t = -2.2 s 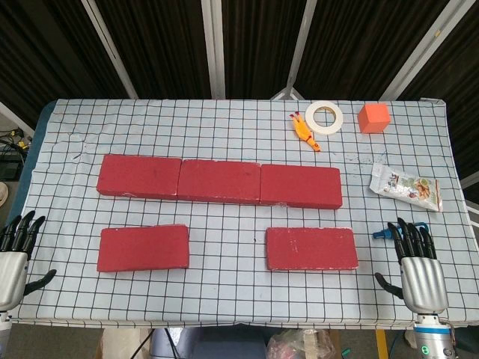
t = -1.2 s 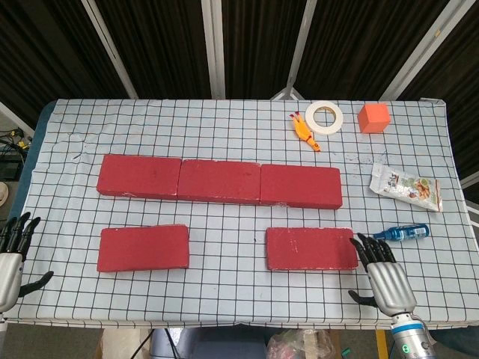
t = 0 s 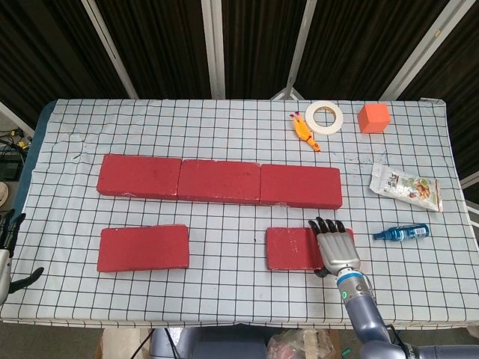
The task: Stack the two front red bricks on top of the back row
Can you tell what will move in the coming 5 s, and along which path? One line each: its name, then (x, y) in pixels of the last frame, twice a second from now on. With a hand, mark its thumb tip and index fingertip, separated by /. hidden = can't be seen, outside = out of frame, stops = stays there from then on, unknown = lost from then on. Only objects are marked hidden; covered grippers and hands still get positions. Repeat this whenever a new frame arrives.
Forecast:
red brick with white scuffs: (311, 249) (311, 249) (311, 249) (310, 241) (310, 209) (279, 180) (261, 176) (259, 177) (259, 177) (263, 177) (266, 177)
left robot hand: (42, 269)/(24, 215) (43, 269)/(26, 214) (43, 268)/(26, 214) (43, 268)/(25, 214) (40, 267)/(21, 213) (37, 264)/(16, 211) stops
right robot hand: (316, 271)/(310, 221) (313, 272)/(306, 224) (313, 272)/(305, 225) (311, 264)/(304, 217) (309, 234)/(304, 183) (278, 201)/(275, 152) (260, 195)/(257, 150) (258, 195)/(255, 150) (259, 195)/(256, 150) (263, 194)/(260, 150) (266, 196)/(263, 152)

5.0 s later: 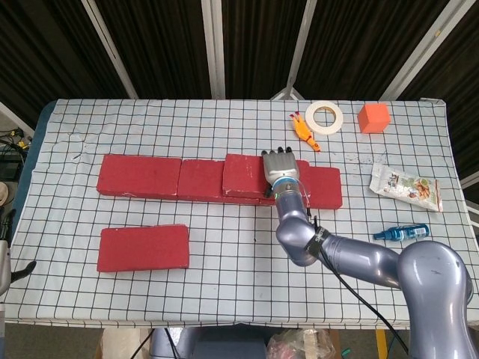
left robot hand: (34, 263)/(14, 210) (34, 263)/(13, 211) (33, 263)/(13, 211) (32, 263)/(11, 211) (35, 264)/(15, 211) (54, 270)/(41, 217) (83, 270)/(78, 216) (103, 270)/(106, 216) (120, 272)/(129, 220) (133, 270)/(143, 220) (138, 268)/(149, 218)
right robot hand: (266, 196)/(263, 152) (266, 197)/(261, 154) (265, 198)/(261, 154) (264, 198)/(261, 153) (268, 198)/(264, 149) (318, 207)/(321, 152) (373, 248)/(387, 190) (384, 281)/(401, 226) (384, 289)/(399, 235) (388, 288)/(404, 234) (390, 288)/(407, 234)

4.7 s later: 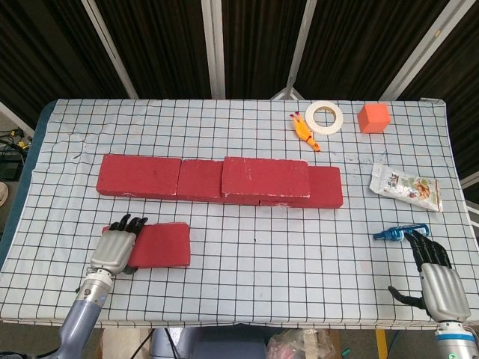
red brick: (145, 246) (147, 244) (149, 242) (148, 242) (150, 239) (150, 238) (152, 236) (141, 214) (146, 173) (152, 167) (156, 167)
left robot hand: (136, 268)/(147, 219) (140, 267)/(151, 218) (142, 266)/(153, 215) (142, 266)/(153, 217) (142, 260)/(153, 212) (144, 260)/(154, 211) (145, 259)/(156, 208) (135, 238)/(150, 183) (141, 197)/(156, 142) (145, 188)/(162, 136) (150, 186)/(165, 137)
right robot hand: (389, 288)/(406, 234) (391, 287)/(408, 233) (391, 286)/(409, 233) (392, 287)/(409, 234) (394, 287)/(412, 234) (395, 287)/(413, 234) (396, 286)/(414, 234) (397, 284)/(415, 233) (397, 283)/(418, 232) (405, 277)/(429, 229) (408, 276)/(433, 228)

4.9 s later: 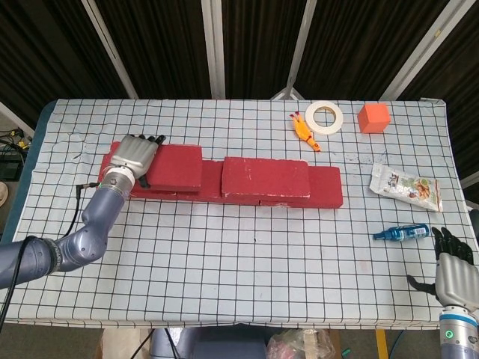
red brick: (155, 167) (162, 167) (170, 169) (175, 170) (176, 171) (178, 172) stops
left robot hand: (148, 186)/(164, 137) (156, 185)/(171, 138) (163, 187)/(179, 140) (168, 188)/(184, 142) (169, 189)/(185, 143) (170, 190)/(186, 144) stops

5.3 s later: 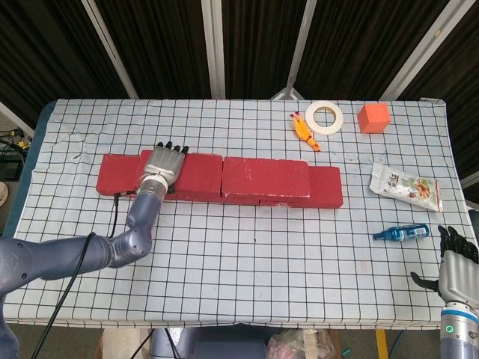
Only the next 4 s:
left robot hand: (173, 191)/(186, 147) (161, 195)/(177, 146) (105, 209)/(116, 162) (111, 216)/(123, 172) (116, 217)/(129, 173) (121, 218)/(134, 174) (122, 218)/(135, 174) (122, 218)/(136, 174) (115, 218)/(127, 172)

